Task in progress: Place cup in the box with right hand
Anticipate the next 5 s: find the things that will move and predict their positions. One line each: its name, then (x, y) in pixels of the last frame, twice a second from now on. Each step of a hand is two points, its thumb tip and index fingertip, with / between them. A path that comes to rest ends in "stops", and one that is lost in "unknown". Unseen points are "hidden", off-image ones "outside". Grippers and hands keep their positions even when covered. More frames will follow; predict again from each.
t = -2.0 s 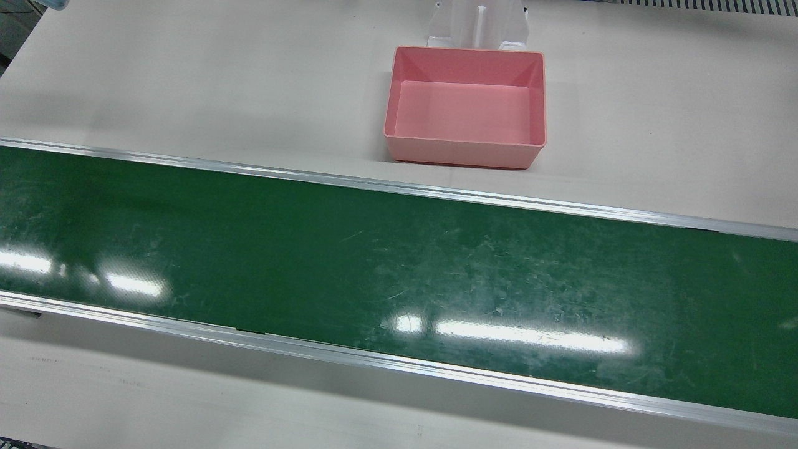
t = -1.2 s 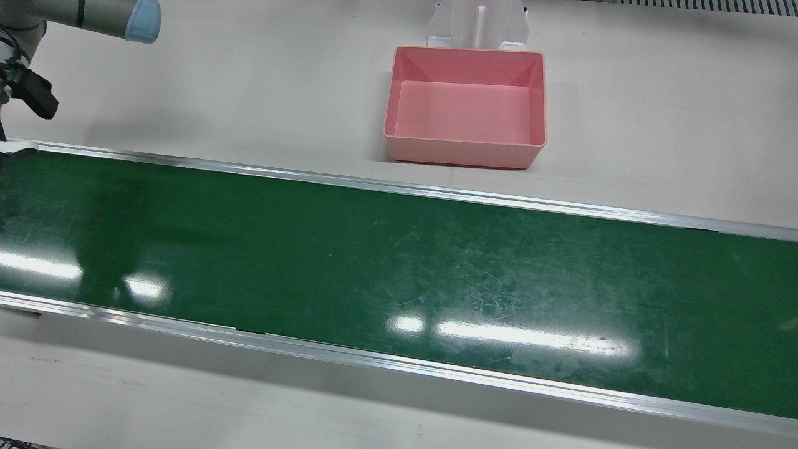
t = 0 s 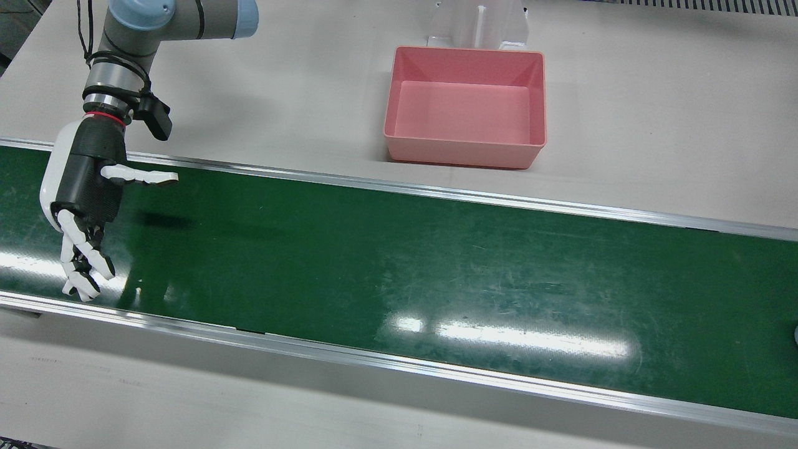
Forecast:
blue plastic cup: (797, 327) (775, 319) (718, 310) (660, 301) (603, 292) (544, 283) (486, 274) (426, 266) (365, 258) (307, 251) (253, 243)
five-fingered robot hand: (177, 177)/(112, 276) (176, 180)/(95, 289) (186, 181)/(108, 291) (197, 182)/(121, 292) (204, 184)/(130, 294) (204, 187)/(131, 297) (204, 191)/(132, 300) (210, 193)/(139, 302) (219, 195)/(152, 302) (229, 196)/(166, 301) (238, 196)/(180, 300)

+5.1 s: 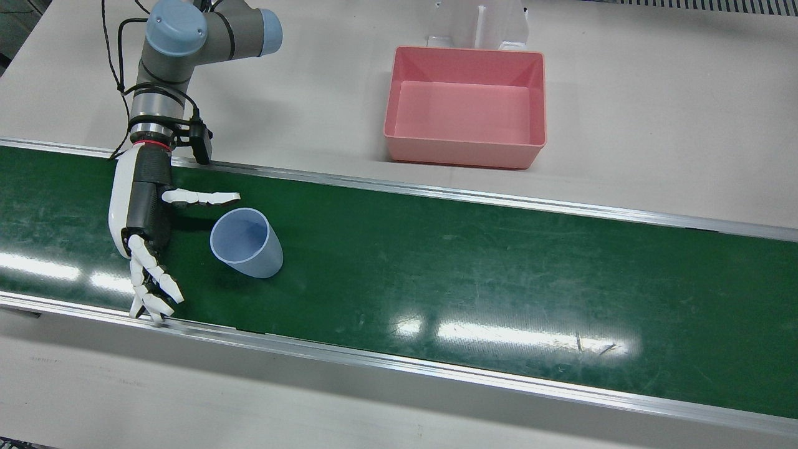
blue plastic cup: (246, 242) (212, 235) (208, 209) (283, 127) (357, 46) (406, 36) (447, 47) (476, 98) (495, 133) stops
five-fingered robot hand: (239, 196)/(182, 299) (237, 212)/(197, 285) (254, 201)/(230, 252) (322, 113)/(312, 168) (390, 26)/(395, 83) (434, 11)/(439, 80) (469, 14)/(472, 96) (457, 6)/(463, 95) (449, 0)/(456, 94) outside outside

